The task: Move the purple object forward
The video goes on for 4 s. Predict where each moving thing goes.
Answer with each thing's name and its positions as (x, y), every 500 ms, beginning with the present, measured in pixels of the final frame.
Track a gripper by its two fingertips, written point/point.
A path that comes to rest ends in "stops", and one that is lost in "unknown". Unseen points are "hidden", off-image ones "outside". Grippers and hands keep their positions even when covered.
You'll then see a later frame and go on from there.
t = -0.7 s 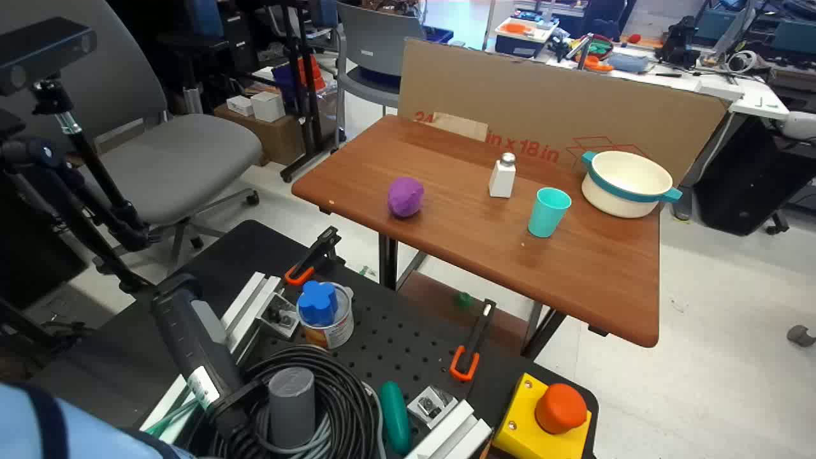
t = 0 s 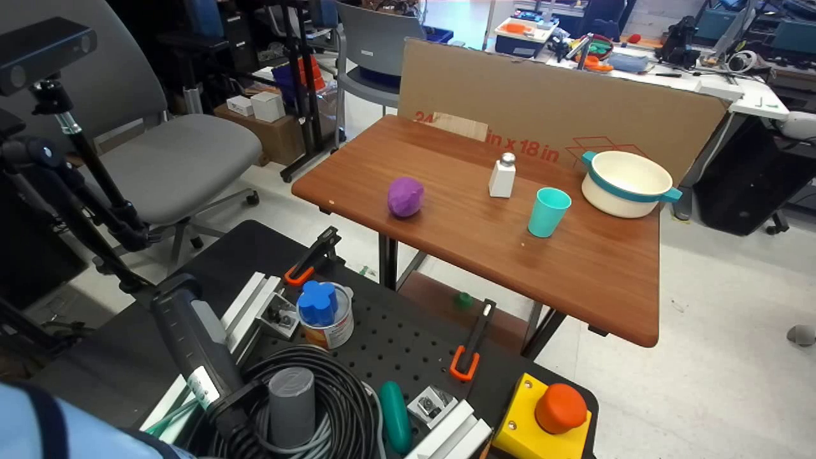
purple ball: (405, 196) (405, 196) (405, 196) (405, 196) (405, 196) (398, 140) (390, 84) (411, 65) (430, 118)
gripper: (325, 26)/(219, 35) (367, 59)/(278, 57) (424, 126)/(361, 109) (432, 176)/(384, 154) (424, 202)/(383, 181) (416, 208)/(396, 197) (394, 118)/(385, 112) (415, 70)/(407, 63) (436, 136)/(428, 130)

